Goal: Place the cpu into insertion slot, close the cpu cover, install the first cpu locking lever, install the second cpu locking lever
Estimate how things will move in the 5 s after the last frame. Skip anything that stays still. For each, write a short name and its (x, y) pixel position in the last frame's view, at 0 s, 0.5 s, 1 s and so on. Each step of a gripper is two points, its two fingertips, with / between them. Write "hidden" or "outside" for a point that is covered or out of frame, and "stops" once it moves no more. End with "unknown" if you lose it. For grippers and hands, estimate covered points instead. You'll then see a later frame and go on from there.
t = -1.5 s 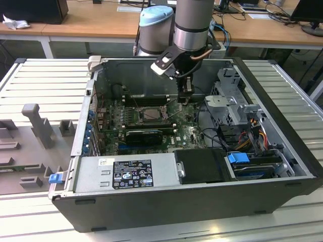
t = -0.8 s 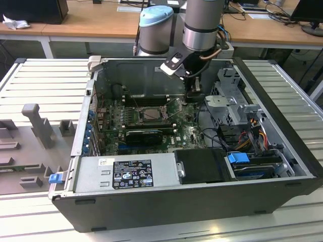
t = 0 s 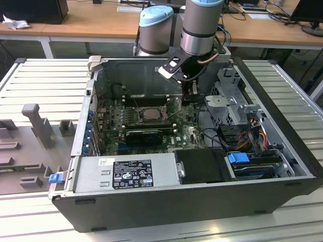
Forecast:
metal cpu cover: (173, 108) (172, 107) (170, 106) (169, 105) (169, 105) (168, 105) (168, 104) stops
gripper: (185, 105)/(185, 105) (181, 105)/(181, 105) (179, 105)/(179, 105) (178, 105)/(178, 105) (178, 105)/(177, 105) (177, 105)/(177, 105) (177, 105)/(177, 105) (176, 105)/(176, 105) stops

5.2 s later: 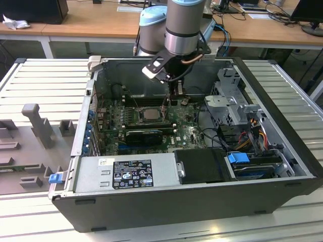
metal cpu cover: (166, 104) (165, 104) (165, 104) (165, 104) (164, 104) (164, 104) (164, 104) (164, 104) (164, 104) (160, 107) (152, 113)

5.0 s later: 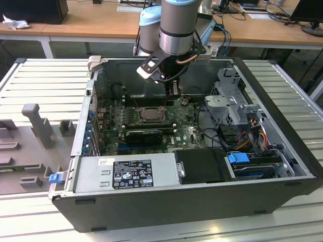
gripper: (169, 105)/(169, 105) (169, 106)/(169, 105) (168, 106)/(168, 105) (168, 106)/(168, 106) (165, 106)/(165, 106) (161, 109)/(160, 109) (157, 110)/(157, 109) (154, 110)/(154, 110) stops

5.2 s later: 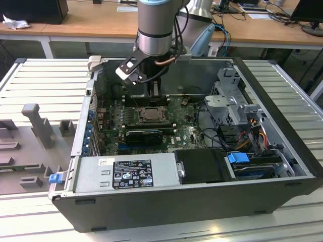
gripper: (153, 107)/(153, 107) (153, 102)/(153, 102) (153, 100)/(153, 99) stops

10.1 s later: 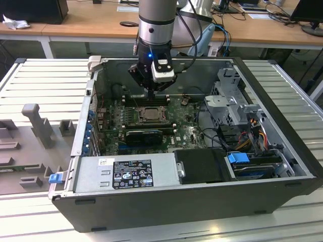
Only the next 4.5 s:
gripper: (151, 100)/(151, 100) (151, 100)/(151, 100) (151, 101)/(151, 101) (151, 101)/(151, 101) (151, 101)/(150, 101) (150, 101)/(150, 101) (148, 100)/(148, 100) (147, 98)/(147, 98) (145, 98)/(145, 98) (141, 98)/(141, 98)

